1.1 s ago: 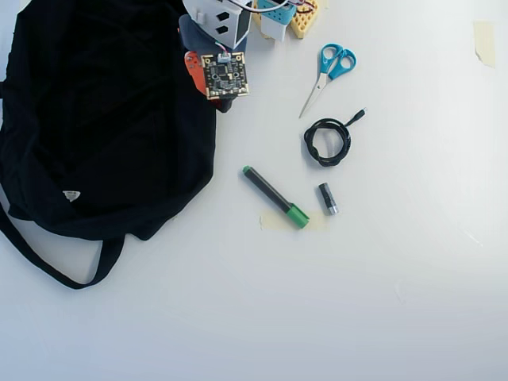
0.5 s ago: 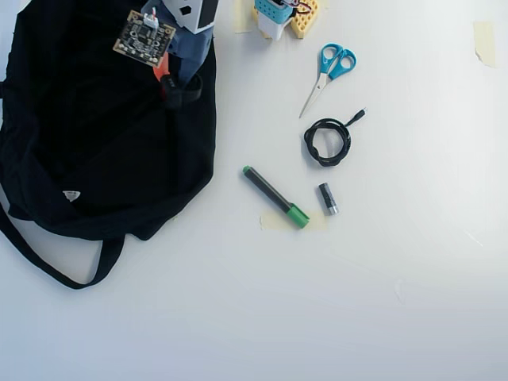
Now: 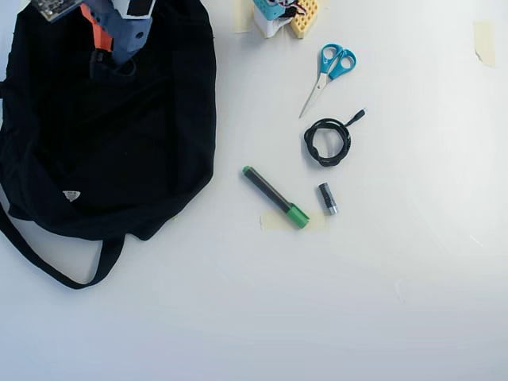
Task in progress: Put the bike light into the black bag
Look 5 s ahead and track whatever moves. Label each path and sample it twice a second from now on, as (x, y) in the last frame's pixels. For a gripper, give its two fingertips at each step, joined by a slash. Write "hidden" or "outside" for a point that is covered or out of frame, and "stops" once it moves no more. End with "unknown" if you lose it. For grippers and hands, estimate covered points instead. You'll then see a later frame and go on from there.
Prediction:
black bike light with strap: (110, 67) (95, 46) (89, 45) (89, 50) (92, 55) (97, 64) (101, 71) stops
orange and blue gripper: (105, 64)/(116, 65) (94, 47)/(102, 50) (84, 40)/(91, 45) (80, 39)/(87, 45) (88, 50)/(95, 57) (101, 70)/(108, 77) (123, 94)/(129, 101) (193, 98)/(198, 102) (247, 71)/(252, 75) (264, 72)/(269, 75) (272, 81)/(277, 83)

